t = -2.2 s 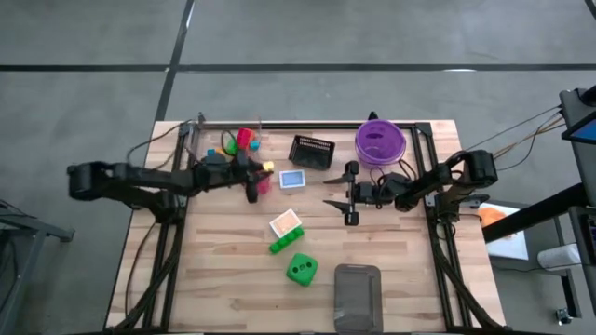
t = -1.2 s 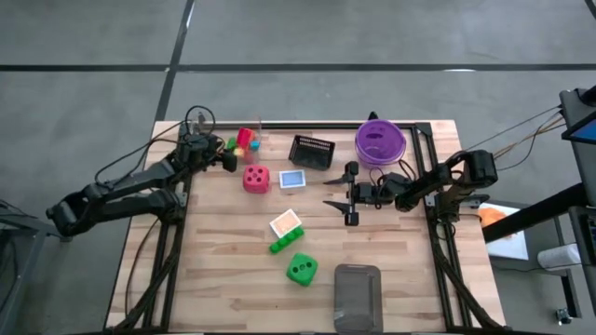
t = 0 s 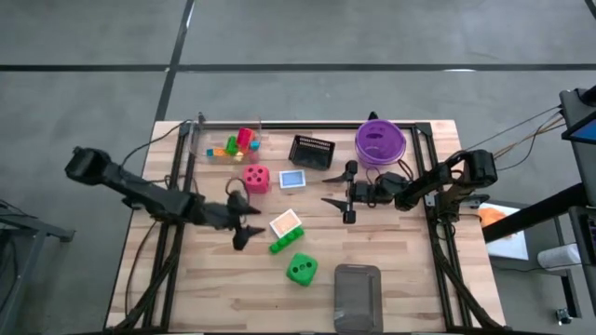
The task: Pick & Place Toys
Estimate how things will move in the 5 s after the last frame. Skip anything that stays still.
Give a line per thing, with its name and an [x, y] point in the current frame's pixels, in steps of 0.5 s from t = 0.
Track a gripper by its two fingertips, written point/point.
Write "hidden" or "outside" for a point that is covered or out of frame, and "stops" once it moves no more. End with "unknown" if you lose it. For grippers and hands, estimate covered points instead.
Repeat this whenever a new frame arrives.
long green block: [287, 240] [287, 240] [287, 240] [287, 239] [288, 238] [286, 241] [278, 235] [268, 198] [248, 146] [241, 137] [242, 139]
robot's left gripper: [261, 212]/[265, 229] [269, 219]/[276, 237] [277, 229]/[283, 248] [272, 234]/[278, 252] [273, 238]/[276, 248] [270, 246]/[272, 254] [271, 241]/[271, 249] [263, 207]/[265, 214] [243, 152]/[248, 156] [233, 148]/[239, 151] [228, 146]/[244, 154]
robot's right gripper: [321, 198]/[322, 182] [320, 200]/[321, 184] [320, 202]/[321, 187] [320, 202]/[321, 187] [319, 202]/[320, 186] [319, 202]/[320, 187] [319, 202]/[319, 187] [314, 204]/[315, 188] stops

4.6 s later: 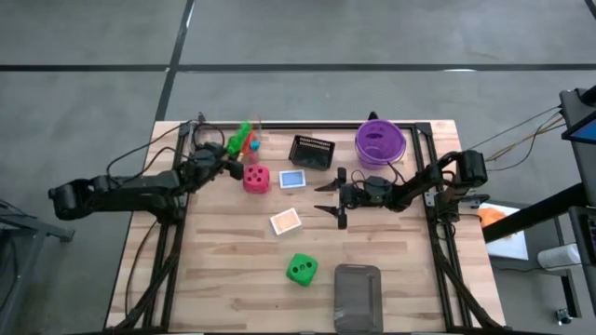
pink foam die: [256, 179] [256, 179] [256, 179] [256, 179] [256, 179] [256, 179] [262, 187] [268, 197] [270, 205] [241, 201] [244, 199]
robot's left gripper: [232, 148]/[240, 152] [228, 145]/[244, 153] [247, 153]/[257, 167] [251, 165]/[258, 184] [250, 167]/[257, 187] [247, 169]/[253, 189] [251, 173]/[255, 188] [258, 192]/[260, 203] [269, 197]/[270, 209] [269, 200]/[269, 205] [249, 200]/[250, 205]
robot's right gripper: [314, 206]/[314, 191] [314, 206]/[314, 191] [314, 206]/[314, 191] [313, 206]/[314, 191] [314, 210]/[313, 195] [314, 213]/[314, 198] [314, 213]/[314, 198] [312, 214]/[312, 199] [301, 215]/[301, 200] [292, 215]/[291, 199] [287, 225]/[286, 210]

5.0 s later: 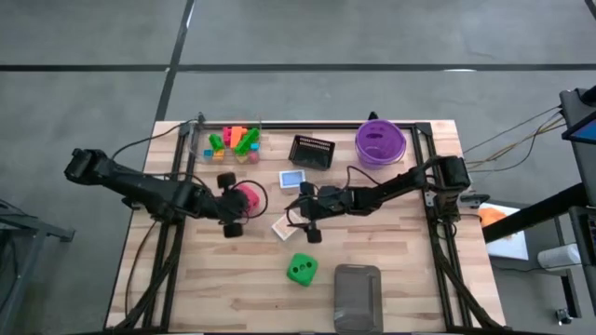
pink foam die: [244, 199] [244, 199] [245, 194] [243, 194] [259, 202] [280, 211] [300, 220] [317, 240] [332, 259] [346, 279] [351, 290]
robot's left gripper: [249, 200]/[250, 205] [244, 200]/[244, 222] [240, 192]/[241, 209] [242, 195]/[242, 202] [247, 201]/[248, 203] [264, 202]/[264, 203] [287, 215]/[287, 215] [317, 258]/[317, 258] [335, 281]/[335, 281] [341, 278]/[341, 279] [346, 258]/[339, 272]
robot's right gripper: [287, 225]/[286, 210] [289, 228]/[287, 212] [290, 228]/[288, 213] [291, 230]/[289, 215] [299, 231]/[294, 214] [324, 220]/[321, 203] [348, 206]/[348, 189] stops

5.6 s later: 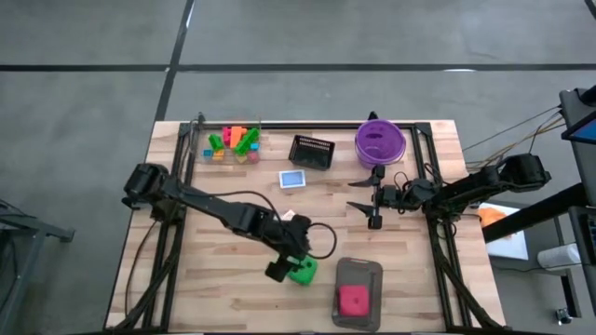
green foam die: [302, 269] [302, 269] [302, 267] [303, 260] [305, 258] [331, 267] [347, 275] [349, 277] [351, 273] stops
robot's left gripper: [311, 249]/[303, 266] [302, 265]/[294, 282] [304, 262]/[298, 278] [302, 266]/[302, 267] [304, 262]/[304, 262] [327, 266]/[327, 266] [338, 276]/[338, 276] [341, 270]/[341, 270] [344, 270]/[344, 270] [343, 267]/[343, 268] [347, 261]/[341, 274]

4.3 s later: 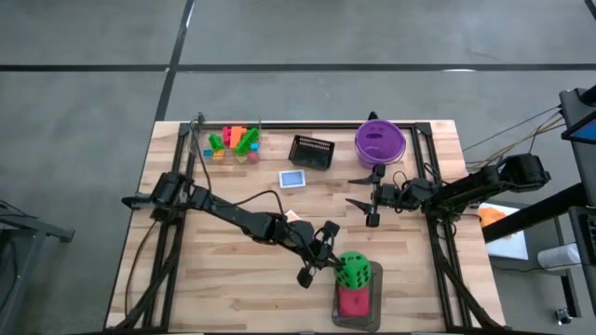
robot's left gripper: [344, 267]/[344, 267] [345, 263]/[341, 272] [347, 253]/[339, 271] [308, 223]/[308, 240] [293, 219]/[297, 235] [285, 213]/[292, 235] [284, 216]/[291, 235] [283, 214]/[288, 230] [285, 214]/[288, 226] [284, 215]/[286, 226] [285, 223]/[286, 246]

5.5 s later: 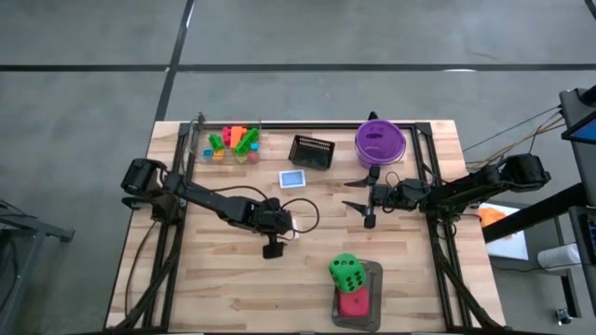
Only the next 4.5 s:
orange card deck: [284, 229] [284, 229] [285, 229] [304, 228] [306, 170] [308, 159] [310, 147] stops
robot's left gripper: [284, 221]/[285, 244] [282, 220]/[285, 242] [286, 221]/[286, 239] [308, 220]/[307, 240] [307, 167]/[311, 184] [311, 136]/[313, 153] [308, 142]/[310, 158] [305, 138]/[307, 156] [302, 138]/[304, 155] [298, 168]/[297, 189]
robot's right gripper: [341, 201]/[343, 185] [341, 201]/[343, 185] [341, 201]/[343, 185] [346, 210]/[345, 193] [351, 210]/[350, 193] stops

